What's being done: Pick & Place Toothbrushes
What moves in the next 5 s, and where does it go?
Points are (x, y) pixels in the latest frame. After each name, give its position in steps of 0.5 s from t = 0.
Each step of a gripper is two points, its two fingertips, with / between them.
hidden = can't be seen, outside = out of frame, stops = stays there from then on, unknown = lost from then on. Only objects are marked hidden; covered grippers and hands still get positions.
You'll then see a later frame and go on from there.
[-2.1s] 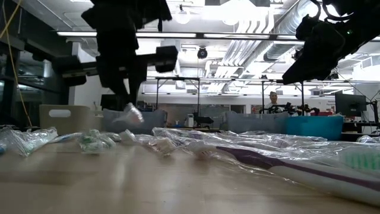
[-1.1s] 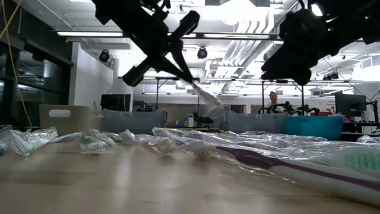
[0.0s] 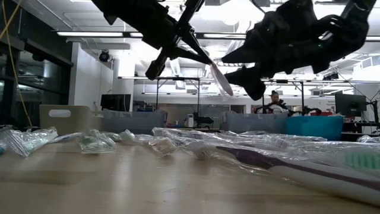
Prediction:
wrapped pink and white toothbrush: (218, 76) (216, 80) (212, 81) (239, 83) (266, 84) (292, 91) (304, 98) (305, 109) (307, 114) (309, 116) hidden
robot's left gripper: (209, 62)/(209, 62) (208, 66)/(208, 66) (207, 67)/(207, 67) (201, 69)/(198, 73) (190, 79)/(187, 82) (182, 72)/(179, 74) (179, 78)/(176, 81) (176, 80)/(173, 83) stops
robot's right gripper: (222, 61)/(219, 78) (210, 71)/(208, 82) (209, 77)/(209, 78) (216, 88)/(216, 88) (261, 83)/(262, 84) (292, 93)/(293, 93) (302, 97)/(303, 97) (307, 109)/(308, 109) (307, 111)/(308, 111) (310, 115)/(311, 114) (306, 115)/(311, 113)

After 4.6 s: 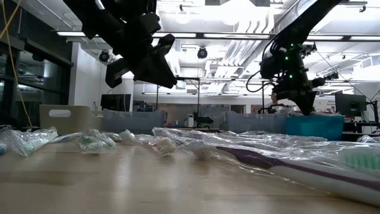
wrapped red and white toothbrush: (158, 144) (158, 144) (158, 144) (158, 144) (158, 144) (158, 144) (155, 144) (145, 138) (167, 98) (217, 43) (216, 32)
robot's left gripper: (175, 82)/(172, 85) (175, 82)/(172, 84) (170, 87)/(167, 90) (149, 98)/(143, 101) (159, 108)/(139, 116) (158, 128)/(137, 136) (154, 138)/(136, 144) (144, 139)/(144, 139) (170, 91)/(170, 91) (211, 41)/(211, 41) (211, 38)/(211, 38)
robot's right gripper: (310, 115)/(311, 114) (305, 115)/(310, 112) (297, 98)/(300, 98) (290, 80)/(292, 80) (292, 74)/(293, 75) (293, 71)/(294, 72) (293, 71)/(294, 72) (293, 71)/(294, 72) (264, 70)/(263, 71) (251, 61)/(249, 61) (234, 42)/(232, 39)

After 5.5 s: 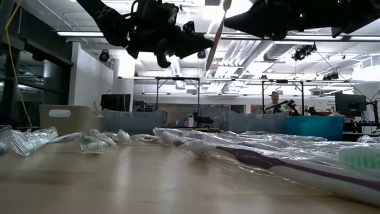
wrapped red and white toothbrush: (217, 34) (217, 33) (226, 45) (240, 56) (277, 71) (295, 91) (296, 95) (298, 102) (302, 110) (305, 114) hidden
robot's left gripper: (211, 43)/(211, 43) (211, 42)/(211, 42) (211, 45)/(211, 45) (211, 55)/(207, 62) (190, 58)/(186, 62) (179, 64)/(179, 64) (175, 72)/(175, 72) (172, 77)/(172, 77) stops
robot's right gripper: (224, 23)/(223, 21) (217, 24)/(216, 24) (216, 28)/(216, 28) (235, 48)/(235, 48) (268, 65)/(269, 65) (287, 90)/(287, 89) (284, 91)/(285, 91) (291, 102)/(291, 102) (297, 111)/(297, 111) (302, 114)/(302, 114) (302, 118)/(304, 117)

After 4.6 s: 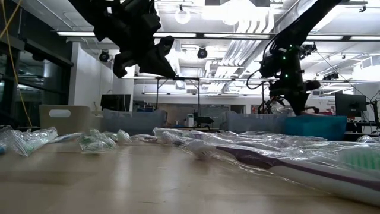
robot's left gripper: (173, 76)/(173, 76) (173, 76)/(173, 76) (173, 76)/(173, 76) (173, 76)/(173, 76) (173, 76)/(173, 76) (165, 81)/(165, 81) (161, 82)/(161, 82) stops
robot's right gripper: (301, 115)/(301, 115) (302, 118)/(306, 116) (297, 115)/(297, 115) (303, 121)/(304, 121) (303, 101)/(303, 101) (313, 87)/(313, 87) (330, 77)/(330, 77) outside outside/(376, 122) outside outside

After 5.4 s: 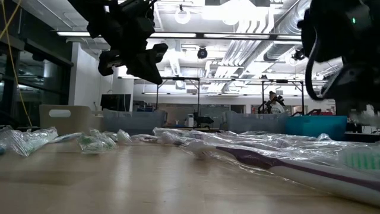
wrapped white toothbrush: (371, 120) (322, 110) (273, 99) (251, 103) (252, 117) (253, 123) hidden hidden hidden hidden hidden
robot's left gripper: (160, 83)/(159, 83) (159, 84)/(159, 84) (155, 72)/(155, 72) (154, 72)/(154, 72) (153, 73)/(153, 73) (151, 74)/(151, 74) (150, 76)/(150, 76) (149, 76)/(149, 76) (151, 75)/(151, 75) (154, 72)/(154, 72) (152, 82)/(152, 82)
robot's right gripper: outside (331, 91)/(330, 91) (269, 95)/(269, 94) (251, 106)/(251, 105) (256, 115)/(255, 114) (258, 111)/(255, 107) (261, 92)/(260, 91) (276, 92)/(278, 96) (284, 113)/(289, 115) (277, 117)/(282, 119) (275, 131)/(283, 132)

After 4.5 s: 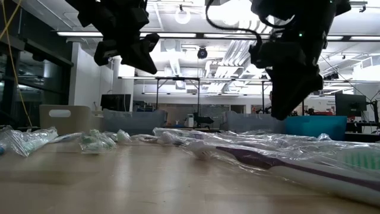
wrapped green and white toothbrush: (332, 147) (332, 147) (330, 142) (325, 130) (281, 85) (258, 91) (254, 112) (252, 120) hidden hidden hidden
robot's left gripper: (154, 72)/(154, 72) (152, 82)/(152, 82) (155, 73)/(155, 73) (141, 63)/(141, 63) (135, 59)/(135, 59) (133, 56)/(133, 56) stops
robot's right gripper: (277, 117)/(282, 119) (275, 131)/(283, 132) (284, 154)/(291, 153) (286, 132)/(286, 132) (251, 83)/(251, 83) (240, 92)/(239, 91) (243, 114)/(242, 114) (235, 111)/(234, 111) (234, 111)/(231, 107) (228, 96)/(227, 92) (224, 92)/(226, 92)

